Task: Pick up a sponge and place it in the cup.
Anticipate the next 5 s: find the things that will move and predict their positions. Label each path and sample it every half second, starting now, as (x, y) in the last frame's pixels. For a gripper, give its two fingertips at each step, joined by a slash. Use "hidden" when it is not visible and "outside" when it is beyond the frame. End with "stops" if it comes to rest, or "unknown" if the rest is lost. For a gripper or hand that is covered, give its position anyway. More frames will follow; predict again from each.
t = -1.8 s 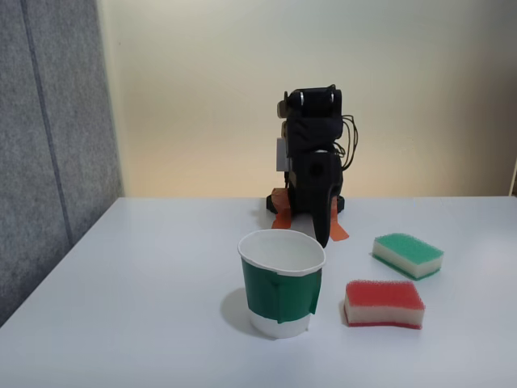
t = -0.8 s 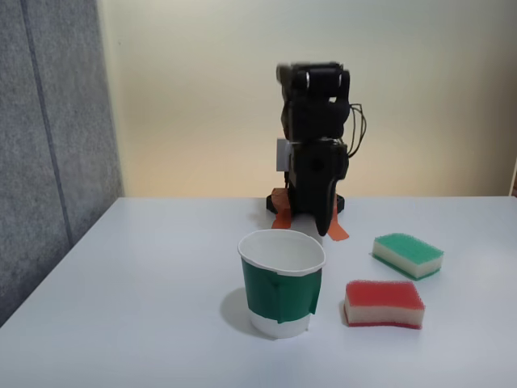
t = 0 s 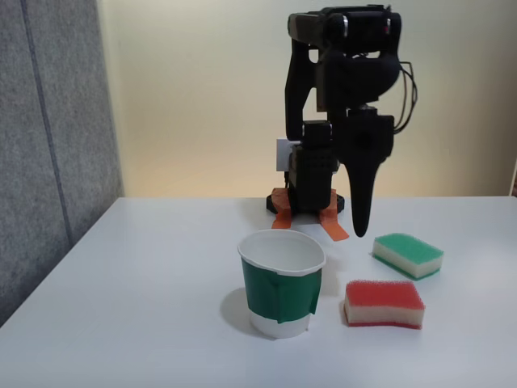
red and white sponge: (384, 304) (384, 304) (384, 304) (384, 304) (383, 303) (392, 304) (390, 258) (344, 207) (287, 202) (287, 218) (285, 249)
black robot gripper: (360, 235)/(359, 232) (393, 272)/(391, 268) (400, 280)/(397, 275) (398, 298)/(389, 273) (387, 319)/(379, 288) (393, 317)/(388, 300) (391, 269)/(387, 259) (344, 219)/(342, 211) (285, 214)/(287, 207) (286, 229)/(288, 221) (290, 231)/(293, 231)

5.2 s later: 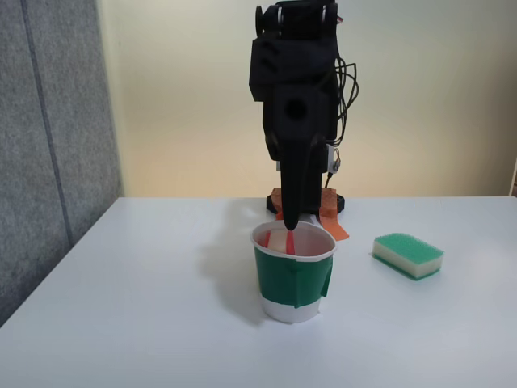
black robot gripper: (291, 229)/(294, 234) (302, 224)/(304, 227) (313, 220)/(313, 220) (319, 231)/(318, 227) (320, 244)/(319, 240) stops

